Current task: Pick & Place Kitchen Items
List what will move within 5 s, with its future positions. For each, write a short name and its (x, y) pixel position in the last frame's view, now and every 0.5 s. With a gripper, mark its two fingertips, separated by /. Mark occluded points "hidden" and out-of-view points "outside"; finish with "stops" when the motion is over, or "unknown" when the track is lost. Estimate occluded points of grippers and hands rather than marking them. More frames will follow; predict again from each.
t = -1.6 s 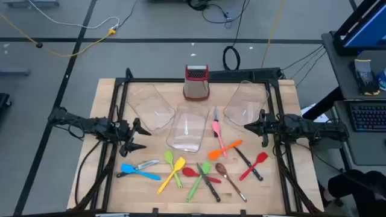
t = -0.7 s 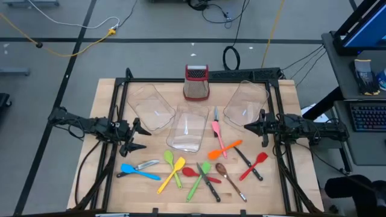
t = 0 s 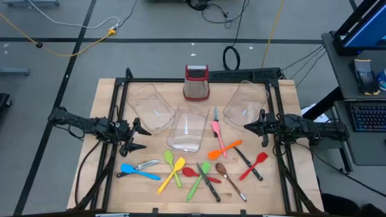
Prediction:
robot's left gripper: (151, 135)/(146, 147) (151, 135)/(146, 147) (151, 135)/(146, 147) (151, 135)/(146, 147) (151, 135)/(146, 147) (151, 135)/(146, 147) (151, 129)/(148, 142) (150, 126)/(147, 136) (149, 131)/(145, 141) (149, 136)/(144, 146) (149, 136)/(144, 147)

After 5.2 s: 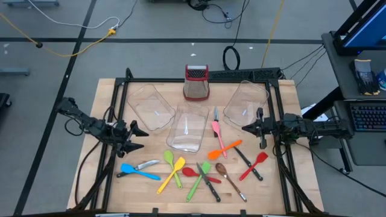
red silicone spatula: (255, 165) (255, 165) (255, 165) (255, 165) (255, 165) (255, 165) (255, 165) (254, 166) (254, 168) (247, 169) (234, 159)
robot's right gripper: (241, 129)/(241, 129) (238, 141)/(238, 140) (235, 158)/(233, 151) (237, 172)/(233, 165) (244, 177)/(241, 169) (245, 178)/(241, 170) (246, 178)/(242, 171) (245, 178)/(243, 173) (244, 176)/(243, 174) (236, 182)/(236, 180) (222, 171)/(221, 170)

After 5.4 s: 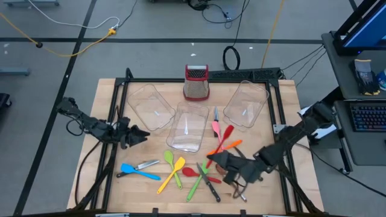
red silicone spatula: (221, 145) (201, 140) (183, 146) (182, 147) (182, 151) (183, 152) (182, 151) (177, 145) (173, 139) (159, 117) (149, 101)
robot's left gripper: (150, 134)/(147, 139) (149, 129)/(146, 134) (153, 132)/(151, 138) (170, 140)/(169, 148) (183, 142)/(184, 150) (186, 144)/(188, 151) (187, 150)/(187, 151) (186, 150)/(186, 150) (177, 136)/(177, 136) (160, 109)/(160, 109) (151, 95)/(151, 95)
robot's right gripper: (207, 155)/(206, 155) (188, 150)/(187, 151) (173, 158)/(173, 158) (172, 159)/(172, 160) (174, 165)/(174, 165) (175, 166)/(174, 166) (176, 166)/(175, 166) (177, 164)/(175, 164) (182, 164)/(179, 163) (187, 151)/(185, 150) (203, 157)/(203, 157)

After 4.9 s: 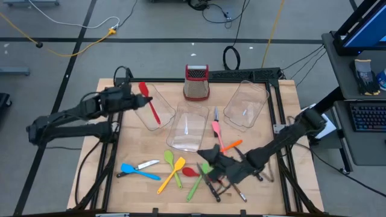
red silicone spatula: (149, 102) (149, 96) (150, 100) (150, 108) (150, 110) (153, 111) (153, 111) (154, 111) (154, 114) stops
robot's left gripper: (152, 97)/(152, 97) (151, 92)/(151, 92) (152, 98)/(152, 98) (153, 104)/(153, 104) (151, 106)/(151, 106) (155, 109)/(155, 109) (155, 110)/(155, 110) (154, 110)/(155, 110) (154, 107)/(158, 107) (157, 100)/(159, 100) (154, 118)/(154, 118)
robot's right gripper: (199, 152)/(199, 152) (223, 162)/(223, 162) (228, 160)/(228, 160) stops

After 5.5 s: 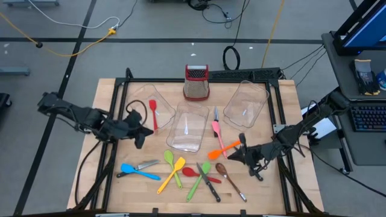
orange silicone spatula: (224, 150) (224, 150) (224, 150) (224, 150) (224, 150) (222, 149) (219, 148) (215, 147) (211, 147) (203, 146) (193, 144)
robot's left gripper: (154, 132)/(154, 132) (155, 136)/(155, 136) (154, 135)/(154, 135) (153, 135)/(153, 136) (153, 135)/(153, 136) (153, 135)/(153, 136) (153, 135)/(154, 136) (158, 135)/(158, 139) (173, 138)/(171, 148) (181, 142)/(179, 154) (184, 141)/(182, 152)
robot's right gripper: (227, 157)/(227, 157) (227, 156)/(226, 151) (230, 152)/(229, 144) (230, 150)/(228, 142) (230, 148)/(229, 146) (227, 148)/(227, 147) (225, 146)/(224, 145) (217, 150)/(217, 149) (213, 152)/(212, 151) (204, 145)/(203, 144) (194, 145)/(194, 145)

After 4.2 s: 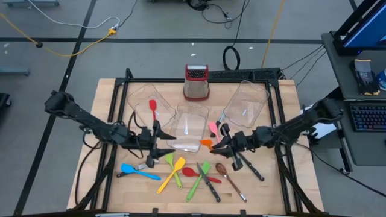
orange silicone spatula: (209, 146) (199, 145) (188, 144) (182, 143) (180, 143) (179, 144) (179, 143) (176, 136) (163, 120) (153, 107) (149, 102)
robot's left gripper: (177, 139)/(175, 150) (182, 142)/(181, 154) (184, 140)/(183, 152) (184, 140)/(183, 152) (184, 142)/(182, 153) (185, 143)/(184, 149) (185, 147)/(185, 148) (182, 139)/(182, 139) (166, 119)/(166, 119) (157, 109)/(157, 109) (153, 102)/(153, 102)
robot's right gripper: (209, 150)/(209, 149) (201, 143)/(201, 142) (189, 148)/(188, 147) (184, 150)/(183, 149) (183, 150)/(183, 149) (183, 150)/(182, 149) (183, 151)/(182, 149) (183, 154)/(183, 149) (186, 162)/(185, 156) (193, 177)/(190, 173) (210, 182)/(206, 178)

